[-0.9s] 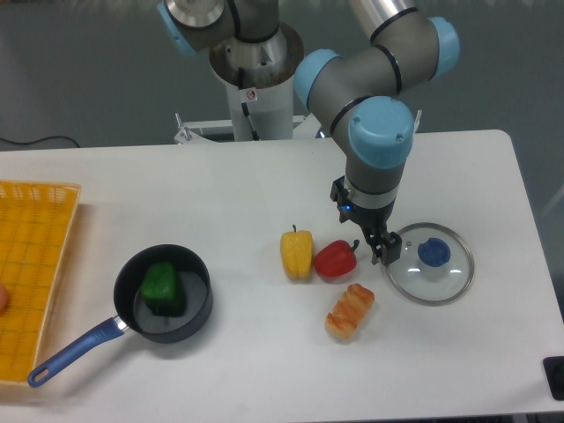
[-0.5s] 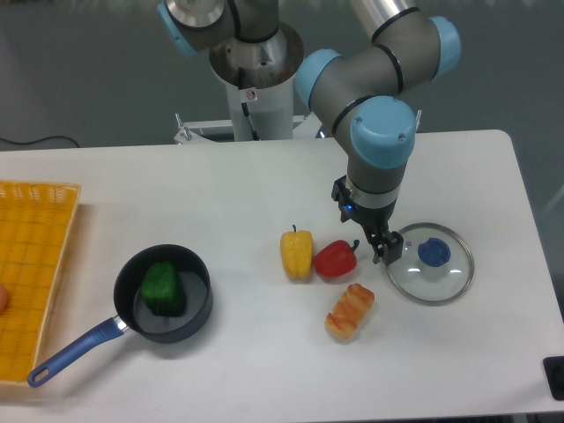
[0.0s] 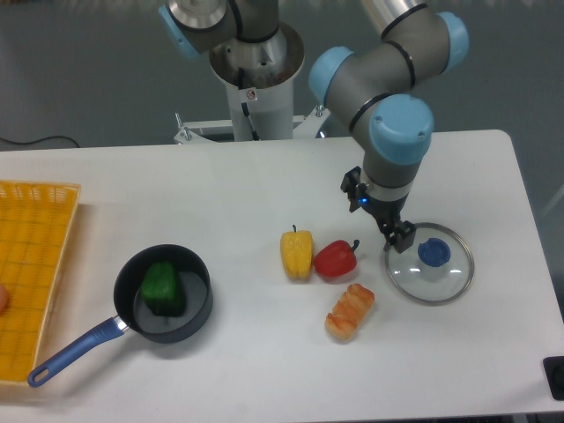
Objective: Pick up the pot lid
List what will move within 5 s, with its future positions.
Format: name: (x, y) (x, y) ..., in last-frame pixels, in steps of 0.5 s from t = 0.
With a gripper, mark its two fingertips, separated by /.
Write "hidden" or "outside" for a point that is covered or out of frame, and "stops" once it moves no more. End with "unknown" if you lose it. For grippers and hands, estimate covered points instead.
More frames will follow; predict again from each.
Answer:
gripper: (389, 244)/(357, 209) (407, 238)/(373, 204) (430, 246)/(392, 216) (457, 249)/(413, 226) (458, 247)/(414, 227) (454, 252)/(411, 233) (456, 258)/(413, 239) (451, 259)/(408, 240) (448, 259)/(408, 241) stops

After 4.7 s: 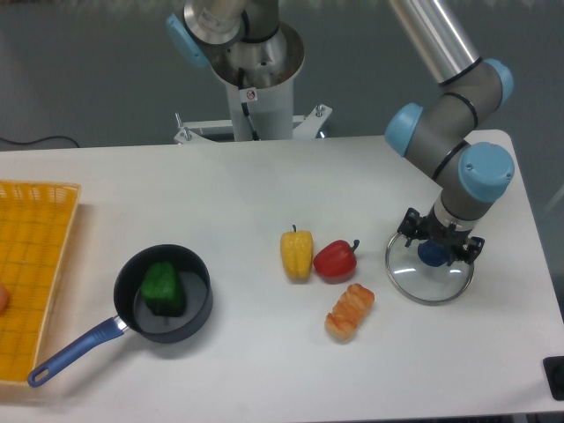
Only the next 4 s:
glass pot lid with blue knob: (430, 263) (429, 263) (427, 263) (427, 263) (428, 263) (426, 263) (431, 261) (427, 256) (414, 243)
gripper: (447, 261)/(409, 244) (447, 262)/(409, 245) (446, 262)/(411, 248) (444, 262)/(412, 249) (445, 262)/(414, 249) (441, 262)/(414, 251) (446, 260)/(419, 249) (441, 256)/(412, 245) (430, 240)/(402, 228)

